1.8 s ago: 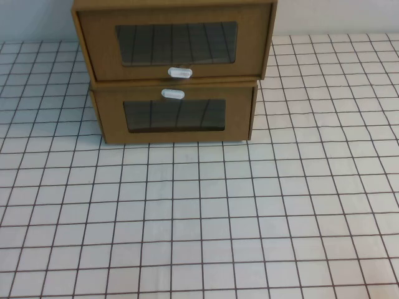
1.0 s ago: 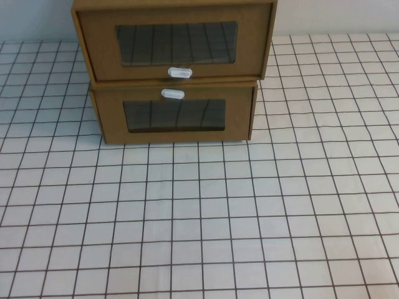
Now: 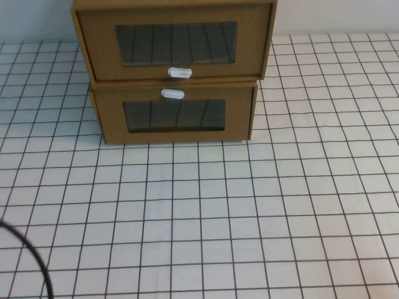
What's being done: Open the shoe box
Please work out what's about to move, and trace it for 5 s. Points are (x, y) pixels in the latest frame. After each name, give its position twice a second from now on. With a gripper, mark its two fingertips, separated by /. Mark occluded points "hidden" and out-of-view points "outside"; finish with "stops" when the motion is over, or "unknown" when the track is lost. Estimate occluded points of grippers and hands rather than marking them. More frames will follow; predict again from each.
brown cardboard shoe box drawer: (175, 37) (175, 37) (175, 37) (175, 37) (175, 37) (175, 37) (176, 40) (177, 45) (178, 46) (177, 45) (174, 44)
right gripper: outside outside outside outside outside outside (236, 149)/(252, 116) (192, 127)/(210, 89) (177, 113)/(192, 72) (177, 105)/(188, 68) (178, 93)/(183, 72)

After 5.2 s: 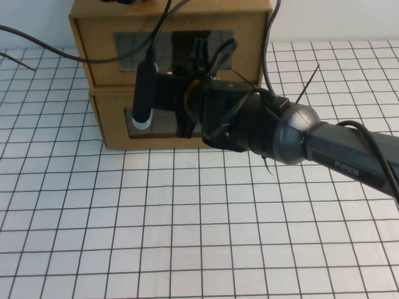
brown cardboard shoe box drawer: (172, 44) (170, 44) (171, 59) (173, 87) (170, 91) stops
right gripper: (177, 86)/(180, 73) (176, 83)/(178, 74) (177, 108)/(179, 98) (180, 166)/(182, 155) (189, 181)/(195, 161) outside outside outside outside outside outside

